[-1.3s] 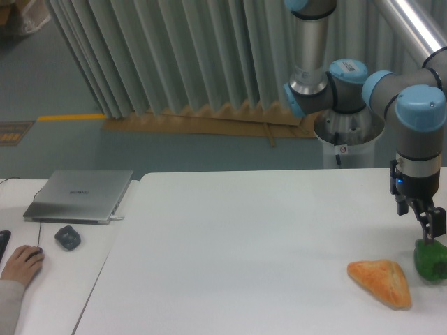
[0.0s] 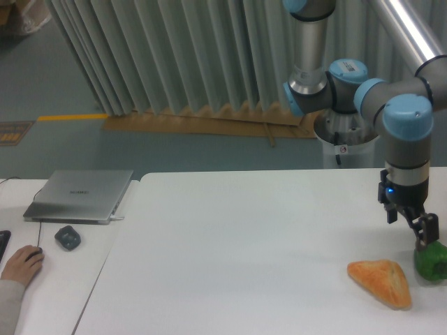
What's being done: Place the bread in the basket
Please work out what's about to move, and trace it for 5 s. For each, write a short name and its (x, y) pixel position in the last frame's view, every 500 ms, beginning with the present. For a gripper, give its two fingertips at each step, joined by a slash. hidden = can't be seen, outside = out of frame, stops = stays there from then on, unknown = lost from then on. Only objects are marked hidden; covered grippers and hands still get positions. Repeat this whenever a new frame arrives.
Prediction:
triangular golden bread: (382, 282) (382, 282) (382, 282) (382, 282) (382, 281) (383, 269) (391, 238) (416, 211) hidden hidden hidden
gripper: (410, 251)/(383, 225) (399, 275)/(373, 249) (395, 285)/(370, 259) (390, 290)/(365, 264) (384, 287)/(373, 274) (383, 278)/(376, 271) (389, 235)/(382, 229) (417, 216)/(411, 208) outside outside outside

